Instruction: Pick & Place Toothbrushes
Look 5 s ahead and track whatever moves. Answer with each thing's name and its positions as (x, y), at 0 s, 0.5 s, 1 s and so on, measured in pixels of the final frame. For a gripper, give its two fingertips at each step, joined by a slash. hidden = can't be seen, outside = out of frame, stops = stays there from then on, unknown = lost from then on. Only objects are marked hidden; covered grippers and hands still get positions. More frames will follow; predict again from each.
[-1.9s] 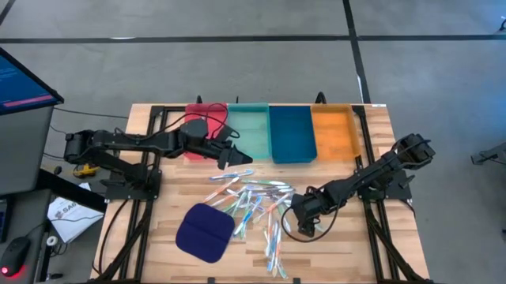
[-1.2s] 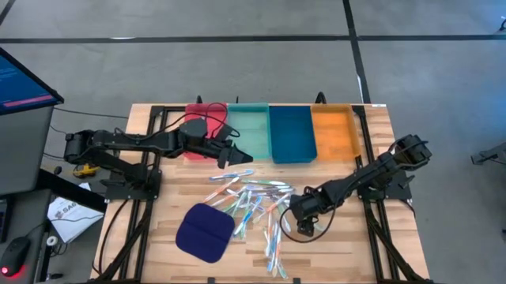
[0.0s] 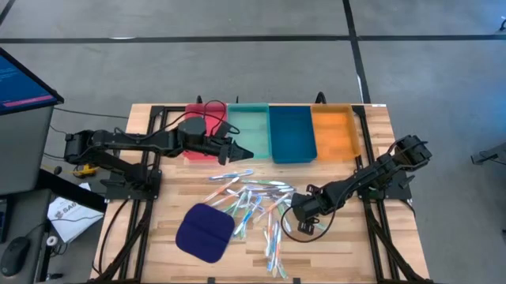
green and white toothbrush: (307, 220) (306, 214) (307, 216) (302, 222) (297, 220) (315, 173) (334, 131) (337, 124) (336, 128) (337, 132) (339, 135)
robot's left gripper: (254, 155)/(254, 156) (254, 154)/(254, 155) (253, 157)/(253, 158) (251, 163)/(251, 164) (248, 171)/(247, 173) (246, 185)/(245, 186) (250, 179)/(249, 180) (253, 166)/(253, 166) (255, 158)/(255, 159) stops
robot's right gripper: (300, 216)/(302, 209) (302, 212)/(303, 211) (302, 213)/(302, 213) (296, 217)/(296, 217) (290, 219)/(291, 219) (312, 156)/(312, 156) (335, 125)/(335, 125) (335, 119)/(335, 119) (334, 124)/(334, 124) (338, 133)/(338, 133) (337, 134)/(341, 134)

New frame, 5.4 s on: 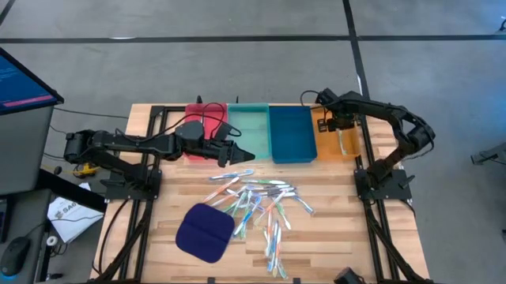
robot's left gripper: (255, 158)/(255, 158) (254, 164)/(253, 164) (249, 175)/(248, 176) (241, 201)/(240, 202) (236, 210)/(233, 211) (235, 210)/(233, 212) (239, 206)/(237, 208) (248, 188)/(247, 190) (249, 187)/(247, 189) (249, 186)/(248, 188) (251, 183)/(250, 184)
robot's right gripper: (335, 129)/(343, 127) (327, 123)/(336, 121) (319, 124)/(325, 122) (303, 141)/(305, 138) (288, 192)/(290, 188) (278, 219)/(279, 212) (284, 219)/(282, 212) (283, 208)/(278, 202) (279, 207)/(272, 198) (280, 209)/(273, 201) (282, 208)/(276, 202)

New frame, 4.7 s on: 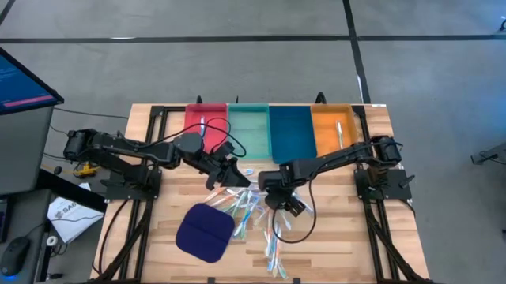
green and white toothbrush: (282, 213) (284, 211) (284, 211) (284, 211) (286, 213) (289, 214) (290, 215) (293, 218) stops
robot's right gripper: (280, 209)/(273, 201) (282, 207)/(277, 202) (282, 208)/(278, 203) (283, 208)/(278, 203) (286, 205)/(286, 204) (280, 203)/(280, 203) (275, 204)/(275, 204) (277, 206)/(277, 206) (277, 206)/(276, 204) (278, 214)/(275, 201) (281, 216)/(277, 205)

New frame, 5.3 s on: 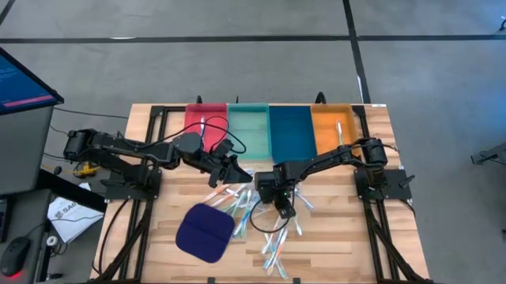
orange and white toothbrush: (271, 207) (272, 202) (275, 186) (284, 157) (292, 127) (293, 133) (298, 131) stops
robot's left gripper: (252, 180)/(251, 181) (253, 179)/(252, 180) (241, 170)/(239, 172) (223, 168)/(220, 170) (221, 174)/(218, 176) (218, 178)/(215, 180) (219, 179)/(216, 181) (220, 179)/(217, 181) (221, 178)/(217, 180) (221, 178)/(217, 180) (223, 183)/(220, 185)
robot's right gripper: (279, 211)/(277, 206) (275, 203)/(274, 202) (270, 199)/(270, 198) (268, 177)/(268, 177) (292, 126)/(292, 126) (293, 134)/(294, 134) (299, 132)/(300, 132) (299, 130)/(302, 130) (293, 132)/(301, 131) (284, 107)/(291, 106) (271, 123)/(276, 120)

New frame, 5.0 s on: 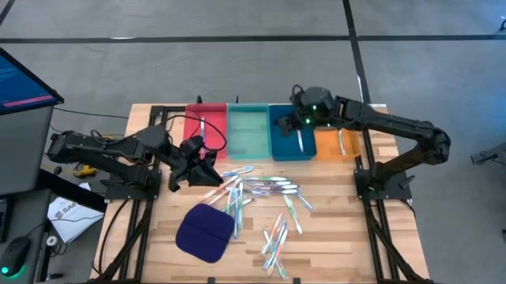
robot's left gripper: (223, 183)/(220, 185) (217, 191)/(216, 194) (216, 190)/(216, 193) (219, 190)/(219, 193) (220, 187)/(221, 190) (221, 187)/(221, 190) (221, 187)/(221, 190) (212, 203)/(211, 206) (220, 200)/(220, 203) (226, 194)/(226, 197) (239, 177)/(240, 179)
robot's right gripper: (271, 123)/(276, 120) (258, 144)/(261, 140) (244, 148)/(245, 144) (242, 152)/(243, 148) (242, 150)/(243, 146) (242, 150)/(242, 146) (242, 150)/(242, 146) (242, 150)/(243, 146) (243, 160)/(243, 155) (250, 192)/(249, 186) (277, 224)/(274, 215)

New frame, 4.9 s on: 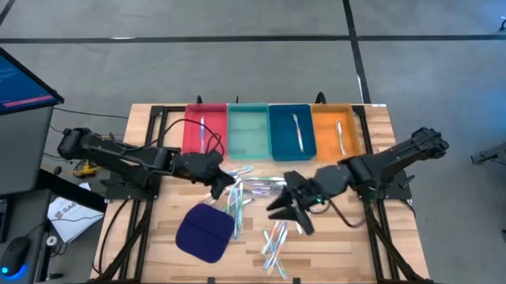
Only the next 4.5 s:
robot's left gripper: (234, 179)/(236, 182) (249, 187)/(251, 188) (261, 186)/(262, 188) (264, 191)/(265, 193) (249, 188)/(249, 192) (250, 190)/(250, 195) (252, 188)/(251, 196) (251, 189)/(250, 197) (246, 188)/(246, 196) (246, 188)/(246, 195)
robot's right gripper: (269, 218)/(268, 211) (286, 234)/(283, 225) (297, 229)/(293, 221) (305, 215)/(299, 208) (302, 194)/(297, 187) (299, 193)/(294, 187) (299, 196)/(294, 189) stops

